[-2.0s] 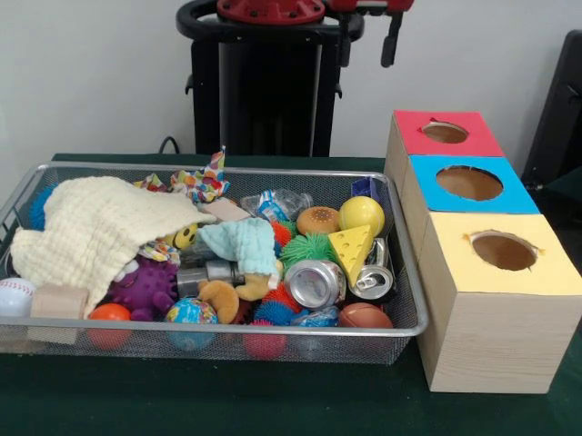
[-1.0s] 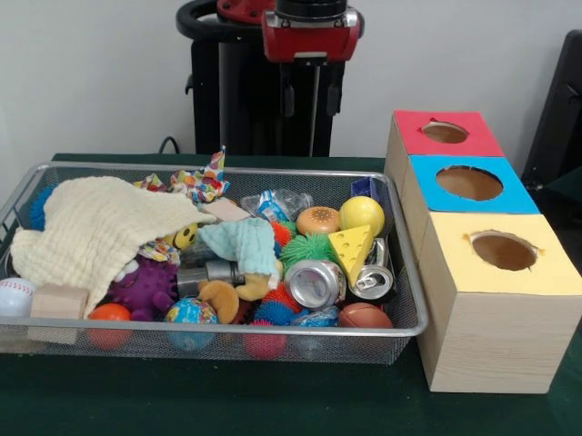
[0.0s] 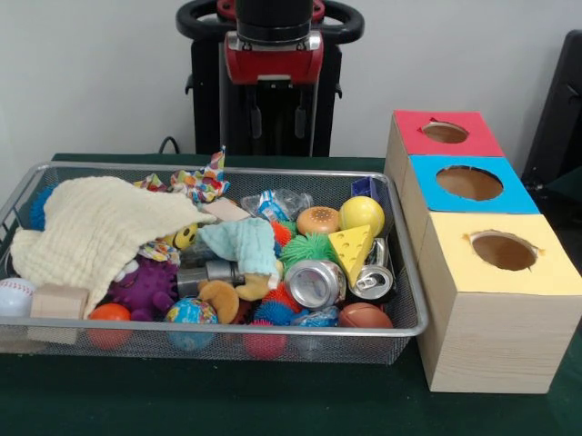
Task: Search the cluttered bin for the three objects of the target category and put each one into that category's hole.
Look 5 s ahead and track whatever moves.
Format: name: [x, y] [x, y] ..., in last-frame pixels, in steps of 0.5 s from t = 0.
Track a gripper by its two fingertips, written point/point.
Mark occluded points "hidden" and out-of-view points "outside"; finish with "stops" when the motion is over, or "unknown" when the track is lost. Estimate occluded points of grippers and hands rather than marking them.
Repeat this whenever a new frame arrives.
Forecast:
gripper: [292, 132]/[258, 133] [309, 160]/[274, 162] [333, 208]/[296, 211] [325, 252]/[286, 255] [318, 270]/[277, 272] [280, 269]/[238, 270] [227, 258]/[183, 257] [229, 249]/[186, 249] [232, 244]/[189, 244] [242, 234]/[202, 234] [233, 235]/[196, 235]

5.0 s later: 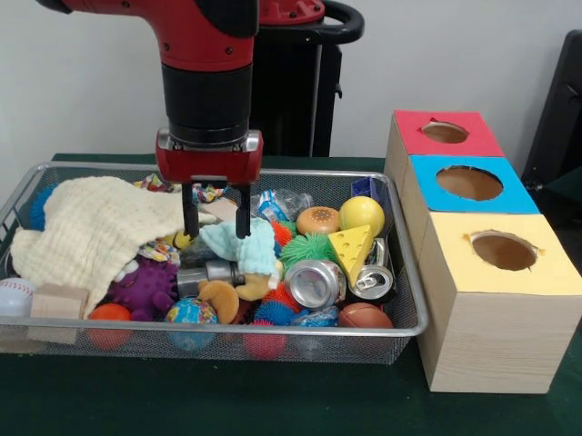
light teal cloth: [242, 243] [242, 243] [242, 243] [242, 243] [242, 242] [240, 241] [238, 240] [239, 238] [239, 228] [242, 215] [246, 203]
gripper: [234, 236]/[197, 237] [250, 239]/[215, 241] [256, 236]/[221, 238] [260, 235]/[226, 238] [263, 232]/[231, 235] [265, 243]/[235, 247] [252, 246]/[252, 246] [257, 246]/[257, 246] [258, 220]/[258, 220] [255, 196]/[255, 196] [260, 184]/[260, 184]

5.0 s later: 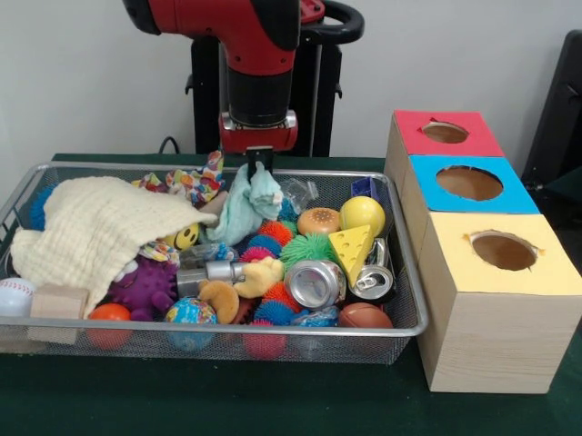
light teal cloth: [246, 203] [253, 195] [255, 191] [261, 181] [267, 173] [266, 171] [263, 171] [261, 172] [267, 174] [260, 185] [260, 188]
gripper: [258, 186]/[258, 186] [269, 177]/[269, 177] [270, 171]/[270, 171] [280, 158]/[280, 158] [302, 144]/[277, 143] [302, 140]/[277, 140] [297, 137]/[270, 136] [296, 135]/[267, 133] [294, 144]/[264, 142] [297, 170]/[267, 169] [300, 190]/[269, 188]

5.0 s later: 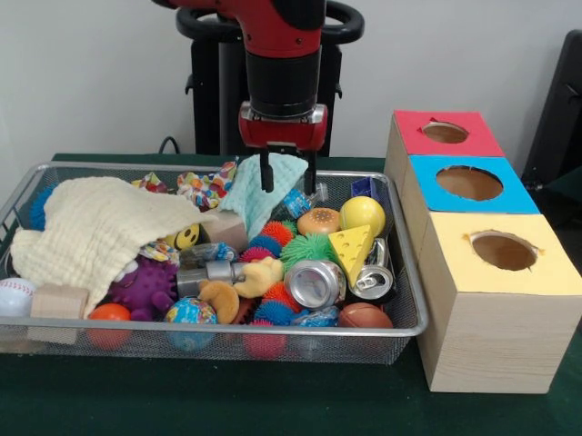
gripper: [300, 189]/[269, 187] [304, 202]/[272, 200] [302, 241]/[269, 239] [283, 265]/[250, 260] [259, 259]/[227, 252] [249, 256]/[217, 247] [249, 256]/[217, 247] [246, 258]/[215, 249] [260, 245]/[231, 236] [264, 241]/[236, 231] [264, 246]/[237, 236]

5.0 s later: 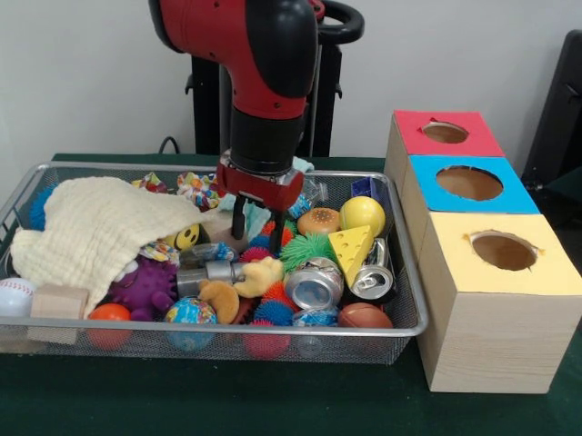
yellow plush crescent moon: [260, 277] [260, 277] [260, 277] [260, 277] [260, 277] [259, 277] [256, 277] [253, 276] [256, 277] [260, 261] [284, 195]
gripper: [264, 246]/[237, 236] [274, 245]/[247, 235] [284, 245]/[255, 236] [281, 253]/[251, 244] [278, 265]/[248, 255] [278, 273]/[248, 263] [269, 276]/[241, 265] [270, 278]/[244, 269] [256, 275]/[256, 275] [257, 268]/[257, 268] [280, 195]/[280, 195]

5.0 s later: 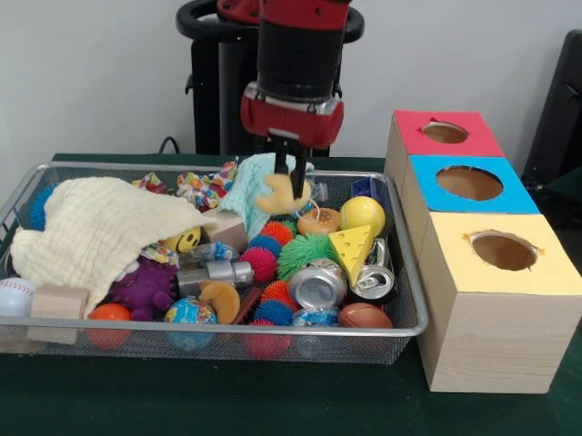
yellow plush crescent moon: [284, 195] [284, 144] [317, 107] [342, 94] [364, 86] [392, 80] [409, 86] [399, 107] [397, 116] [407, 112] [418, 112]
gripper: [280, 195]/[280, 195] [282, 141]/[282, 141] [314, 105]/[314, 105] [338, 92]/[338, 92] [362, 83]/[362, 83] [393, 76]/[393, 76] [409, 78]/[409, 78] [393, 106]/[393, 106] [391, 115]/[391, 115] [402, 111]/[402, 111] [414, 110]/[414, 110]

